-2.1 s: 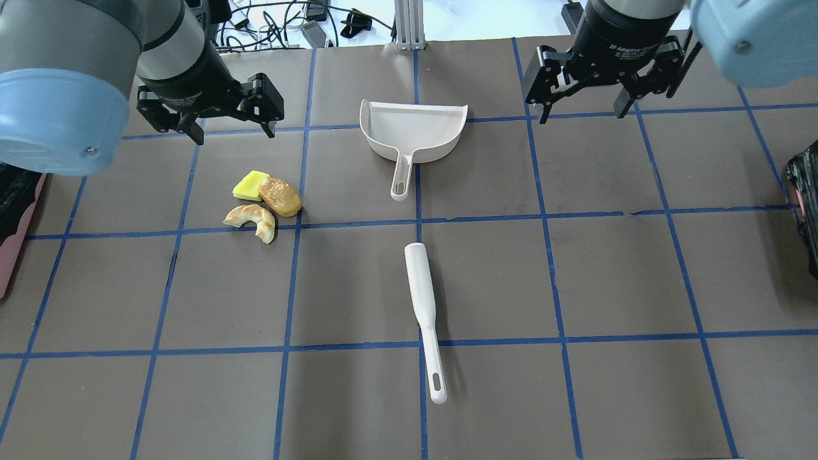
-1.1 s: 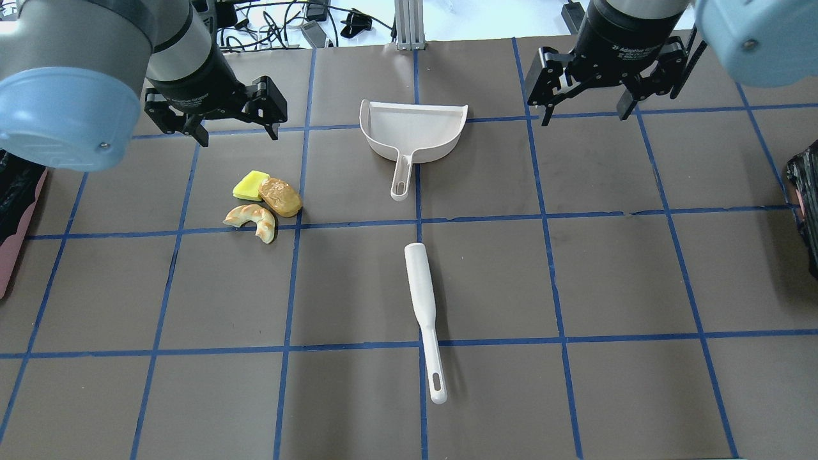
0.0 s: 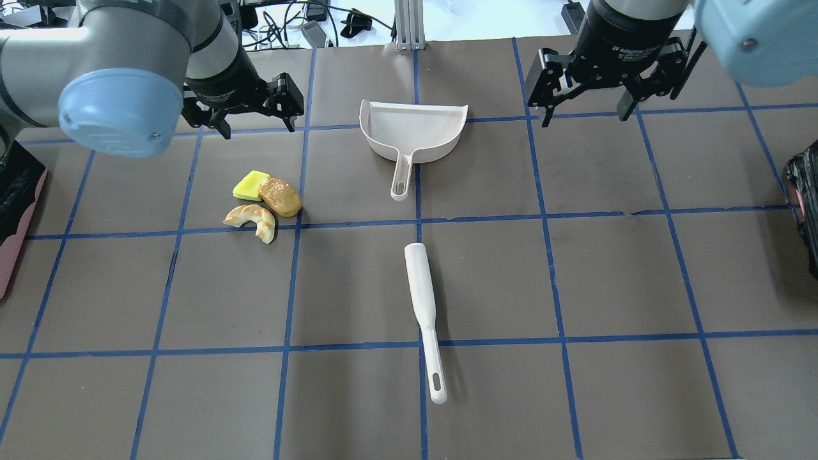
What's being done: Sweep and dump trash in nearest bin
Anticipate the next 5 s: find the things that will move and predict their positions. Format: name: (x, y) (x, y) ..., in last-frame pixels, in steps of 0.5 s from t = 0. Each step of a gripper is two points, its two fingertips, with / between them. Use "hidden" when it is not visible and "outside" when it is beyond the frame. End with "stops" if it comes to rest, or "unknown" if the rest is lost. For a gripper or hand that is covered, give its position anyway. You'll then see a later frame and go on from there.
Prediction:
white dustpan: (412, 138) (412, 138) (412, 138) (412, 138) (412, 138) (412, 137) (413, 136) (391, 122) (360, 103) (329, 84) (280, 82)
white hand brush: (426, 319) (426, 319) (426, 319) (426, 319) (426, 319) (426, 319) (426, 319) (428, 312) (431, 301) (434, 289) (440, 267)
robot's left gripper: (234, 135)/(292, 128) (271, 126)/(326, 119) (321, 132)/(370, 125) (362, 141)/(408, 135) (380, 161)/(422, 157) (389, 179)/(426, 176) (400, 180)/(416, 180) (394, 171)/(409, 171) (347, 149)/(362, 150) (292, 132)/(307, 135) (229, 123)/(242, 129)
robot's right gripper: (546, 121)/(617, 116) (545, 123)/(617, 118) (538, 181)/(607, 175) (476, 269)/(538, 261) (436, 332)/(492, 322) (415, 365)/(468, 358) (416, 377)/(467, 369) (415, 379)/(461, 373) (428, 376)/(445, 374) (422, 347)/(437, 347) (419, 322)/(434, 327)

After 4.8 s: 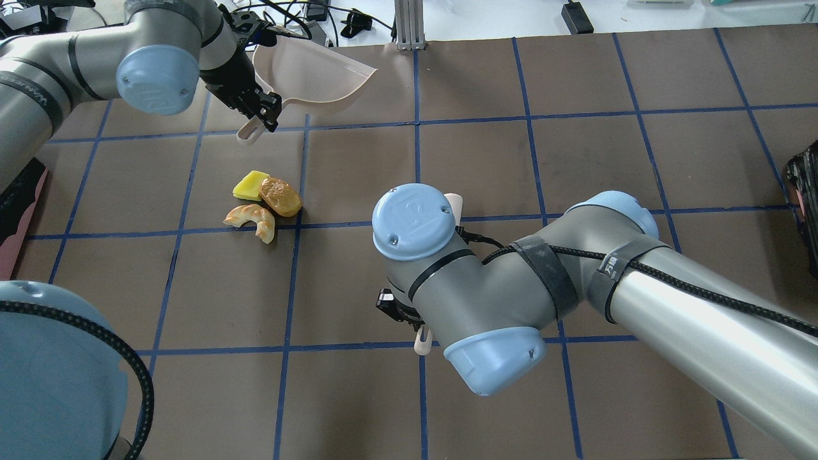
white dustpan: (305, 82) (248, 88) (220, 114) (194, 146) (170, 178) (156, 201) (158, 204) (166, 203) (178, 203) stops
white hand brush: (438, 271) (439, 260) (427, 253) (381, 250) (340, 251) (312, 254) (298, 249) (284, 240) (265, 225) (220, 219) (212, 231)
brown bread roll: (280, 197) (280, 197) (280, 197) hidden hidden hidden hidden hidden hidden (198, 162) (185, 163)
robot's left gripper: (261, 125)/(275, 130) (181, 123)/(192, 131) (143, 137)/(147, 149) (116, 157)/(114, 171) (90, 172)/(85, 185) (85, 182)/(78, 195) (85, 187)/(78, 199) (92, 189)/(85, 201) (104, 191)/(99, 203) stops
robot's right gripper: (420, 328)/(435, 331) (412, 311)/(426, 317) (394, 300)/(408, 306) (352, 285)/(364, 292) (300, 286)/(312, 292) (273, 291)/(284, 298) (259, 287)/(270, 293) (250, 281)/(261, 287) (237, 271)/(249, 274) (205, 272)/(220, 272) (179, 289)/(194, 287)

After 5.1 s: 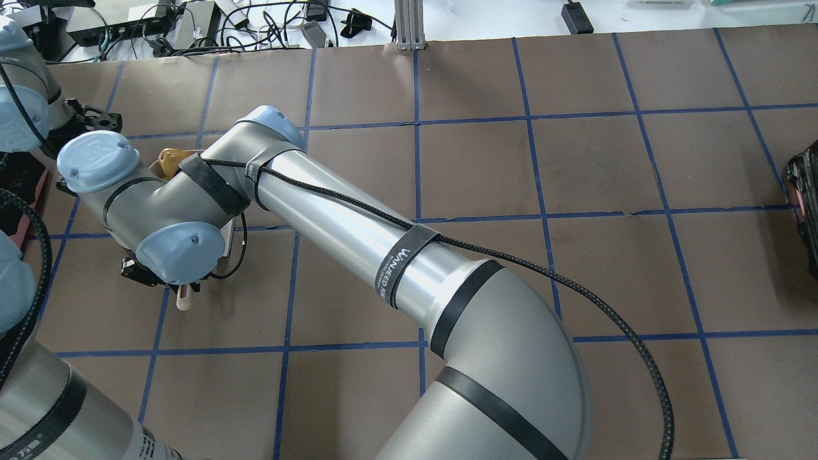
white dustpan: (179, 197) (185, 194) (148, 195) (85, 197) (16, 199) hidden hidden hidden hidden hidden hidden
white hand brush: (211, 233) (256, 208) (314, 217) (372, 251) (402, 297) (417, 299) (419, 296) (417, 295) (413, 298) stops
yellow sponge piece: hidden (180, 184) (143, 187) (98, 190) hidden hidden hidden hidden hidden hidden hidden
brown bread roll: (183, 164) hidden hidden (84, 161) (10, 160) hidden hidden hidden hidden hidden hidden
curved croissant: hidden (185, 215) (147, 219) (102, 224) hidden hidden hidden hidden hidden hidden hidden
robot's left gripper: (109, 190)/(104, 202) (119, 187)/(114, 199) (84, 186)/(78, 199) (4, 189)/outside outside outside outside outside outside outside outside
robot's right gripper: (181, 288)/(196, 286) (226, 268)/(241, 266) (306, 261)/(321, 260) (364, 318)/(379, 319) (390, 357)/(406, 358) (403, 352)/(418, 355) (404, 350)/(419, 352) (402, 347)/(417, 350) (393, 342)/(426, 347) (401, 314)/(446, 318) (432, 231)/(488, 229)

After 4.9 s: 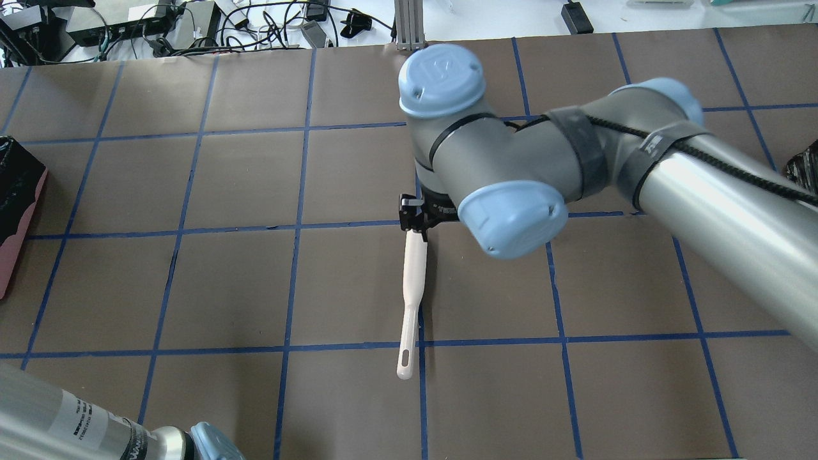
white dustpan: hidden hidden hidden (13, 70) (82, 54) (196, 50) (295, 71) (379, 95) (396, 111) (410, 126) (417, 133)
robot's left gripper: outside outside outside outside (41, 95)/(54, 104) (165, 101)/(182, 105) (277, 123)/(294, 124) (347, 141)/(364, 141) (392, 155)/(408, 153) (403, 170)/(419, 167) (412, 176)/(428, 174)
robot's right gripper: (426, 241)/(481, 240) (468, 157)/(533, 155) (536, 114)/(605, 115) (553, 134)/(626, 134) (558, 133)/(632, 131) (558, 136)/(631, 132) stops

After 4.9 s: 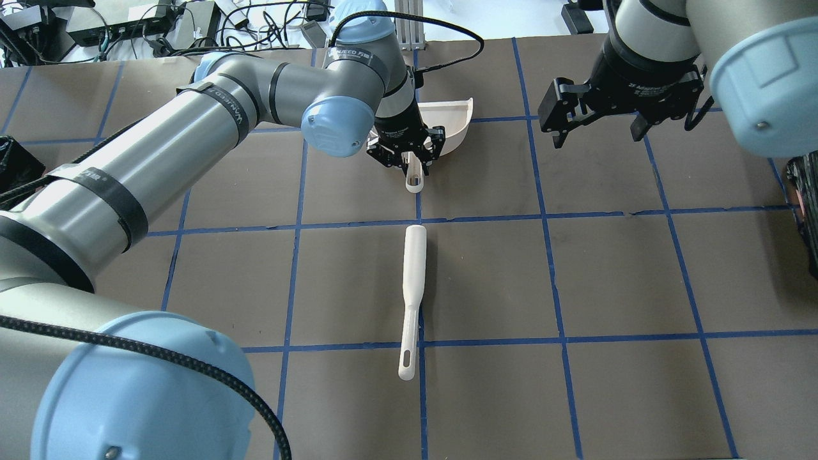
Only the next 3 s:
robot's left gripper: (411, 176)/(427, 173) (412, 179)/(428, 177) (399, 176)/(433, 172) (385, 158)/(432, 152) (306, 140)/(356, 131) (238, 144)/(294, 134) (213, 155)/(276, 144)

